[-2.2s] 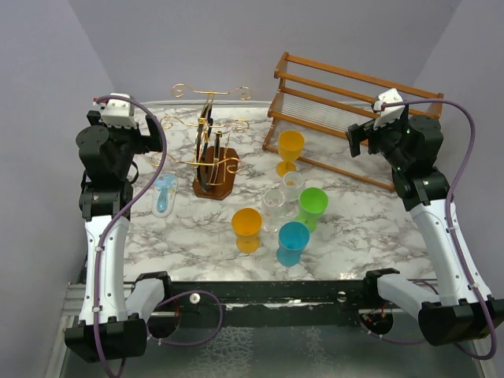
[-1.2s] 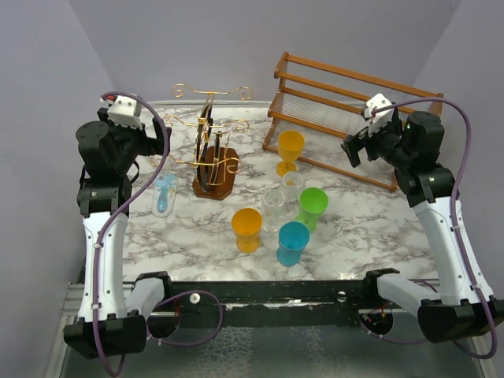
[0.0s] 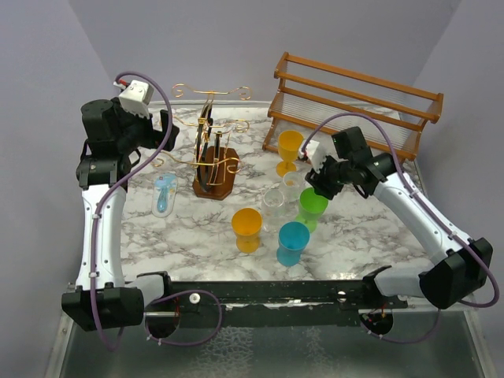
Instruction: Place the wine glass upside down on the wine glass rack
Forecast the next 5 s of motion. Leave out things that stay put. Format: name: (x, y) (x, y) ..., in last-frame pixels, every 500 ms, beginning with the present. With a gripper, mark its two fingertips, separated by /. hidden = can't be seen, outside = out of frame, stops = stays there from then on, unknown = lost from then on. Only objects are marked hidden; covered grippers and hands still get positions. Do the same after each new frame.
green wine glass: (312, 208) (320, 201) (330, 157) (303, 113) (276, 108) (273, 108) (273, 112) (251, 101) (183, 81) (127, 75) (146, 109)
robot's left gripper: (148, 119)/(178, 128) (150, 120)/(180, 129) (149, 108)/(179, 116) (194, 101)/(217, 112) (222, 107)/(236, 111) (234, 111)/(238, 112) (238, 112)/(238, 112) (224, 109)/(224, 109) (149, 72)/(150, 72) (84, 70)/(85, 70) (123, 93)/(124, 94)
robot's right gripper: (315, 192)/(321, 180) (318, 189)/(319, 188) (350, 143)/(351, 142) (318, 93)/(319, 92) (296, 94)/(297, 92) (295, 93)/(296, 92) (296, 96)/(296, 95) (292, 108)/(306, 90) (300, 108)/(323, 82) (300, 118)/(322, 93) (302, 123)/(324, 97)

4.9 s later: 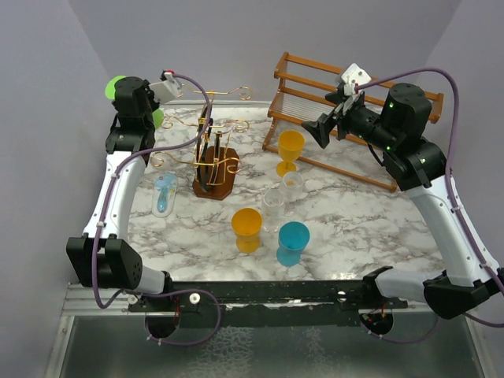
green wine glass: (140, 108) (173, 114) (185, 114) (189, 110) (189, 109) (188, 110) (185, 114) stops
robot's left gripper: (121, 93)/(122, 94) (158, 92)/(158, 93) (174, 91)/(175, 91) (181, 87)/(181, 88) (183, 84)/(183, 84) (178, 85)/(178, 86) (176, 91)/(176, 92) (176, 93)/(176, 94) (176, 98)/(176, 99) (176, 97)/(176, 102) (175, 92)/(177, 104)
robot's right gripper: (302, 122)/(324, 96) (303, 127)/(324, 101) (303, 127)/(324, 101) (302, 128)/(324, 101) (302, 128)/(323, 101) (301, 130)/(323, 103) stops

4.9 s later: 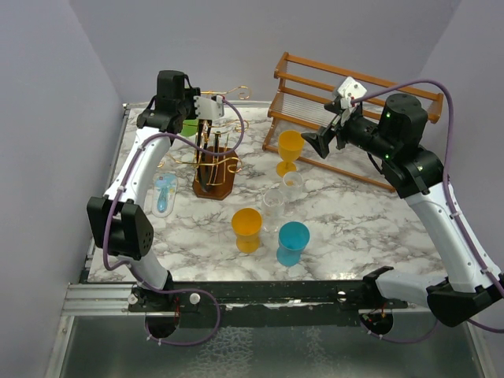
orange wine glass: (290, 150) (290, 150) (290, 150) (290, 150) (290, 150) (290, 151) (290, 151) (291, 150) (301, 140) (309, 110) (293, 101)
robot's left gripper: (175, 93)/(177, 103) (170, 84)/(175, 106) (146, 72)/(173, 98) (145, 87)/(179, 104) (151, 93)/(183, 110) (151, 93)/(184, 110) (152, 93)/(184, 110) (153, 94)/(185, 112) (154, 95)/(186, 112) (176, 95)/(206, 110) (228, 91)/(246, 97)
robot's right gripper: (302, 133)/(323, 106) (302, 138)/(322, 110) (297, 151)/(314, 128) (292, 145)/(306, 131) (293, 138)/(301, 131) (296, 140)/(303, 134) (297, 141)/(302, 137) (301, 136)/(302, 135) (309, 124)/(310, 123) (322, 94)/(323, 94) (308, 82)/(309, 81)

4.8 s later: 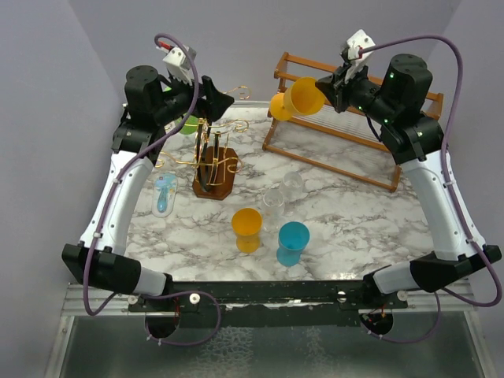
orange wine glass: (299, 98) (282, 105) (281, 107) (279, 110) (275, 110) (269, 107) (263, 105) (255, 116) (247, 123) (244, 120) (244, 115)
robot's left gripper: (211, 88)/(233, 98) (244, 102)/(256, 104) (251, 109)/(256, 109) (252, 110)/(253, 110) (212, 84)/(213, 84) (207, 60)/(208, 61) (239, 75)/(240, 76) (245, 93)/(246, 94) (237, 97)/(237, 98) (238, 93)/(238, 94) (239, 89)/(239, 90)
robot's right gripper: (316, 82)/(317, 81) (301, 86)/(302, 85) (300, 85)/(301, 84) (302, 91)/(303, 89) (305, 109)/(332, 83) (309, 138)/(334, 115) (318, 151)/(344, 130) stops

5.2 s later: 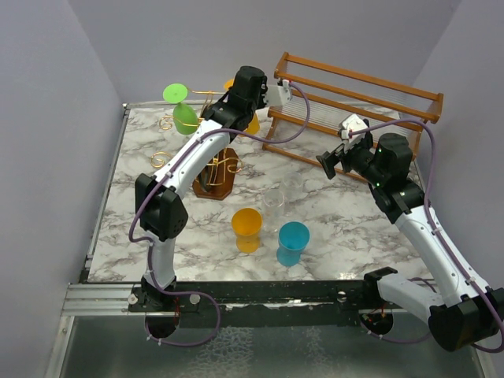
orange wine glass: (244, 113) (250, 115) (252, 118) (252, 120) (249, 121) (245, 117) stops
blue wine glass: (292, 242) (292, 242) (292, 242) (292, 242) (292, 242) (292, 242) (292, 242) (292, 242) (292, 242) (294, 241) (313, 237)
robot's left gripper: (240, 88)/(240, 89) (247, 89)/(247, 90) (249, 92)/(250, 93) (251, 94)/(251, 95) (248, 99)/(249, 101) (246, 100)/(248, 109) (240, 88)/(251, 113) (210, 98)/(234, 125) (181, 106)/(209, 129) (175, 105)/(203, 128) (177, 105)/(204, 128)
robot's right gripper: (317, 155)/(342, 134) (317, 155)/(342, 134) (318, 155)/(343, 134) (318, 155)/(342, 134) (317, 155)/(342, 134) (318, 155)/(342, 134) (315, 156)/(336, 131) (306, 192)/(313, 164) (294, 234)/(292, 208) (299, 230)/(299, 220) (315, 220)/(315, 219)

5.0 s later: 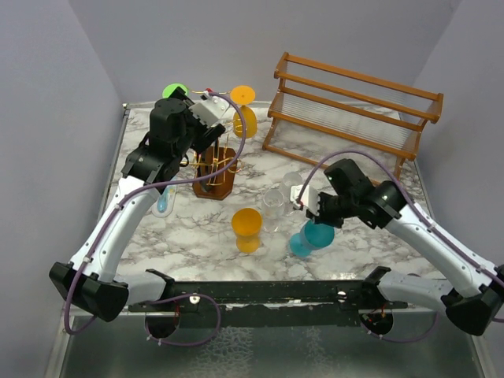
blue wine glass: (313, 237) (339, 195) (317, 134) (287, 120) (279, 121) (271, 117) (254, 108) (201, 90) (152, 93) (134, 122) (140, 132)
robot's left gripper: (177, 105)/(204, 129) (181, 98)/(209, 120) (196, 97)/(225, 116) (229, 106)/(251, 119) (245, 117)/(250, 119) (247, 121)/(248, 121) (218, 107)/(219, 107) (157, 83)/(158, 83) (110, 89)/(111, 89) (109, 109)/(110, 109) (123, 119)/(123, 120)
robot's right gripper: (316, 220)/(316, 218) (347, 180)/(347, 179) (331, 116)/(332, 115) (301, 107)/(302, 106) (298, 107)/(299, 106) (298, 109)/(300, 107) (294, 127)/(317, 94) (298, 144)/(318, 113) (298, 162)/(317, 133) (297, 170)/(316, 142) (298, 171)/(317, 143)

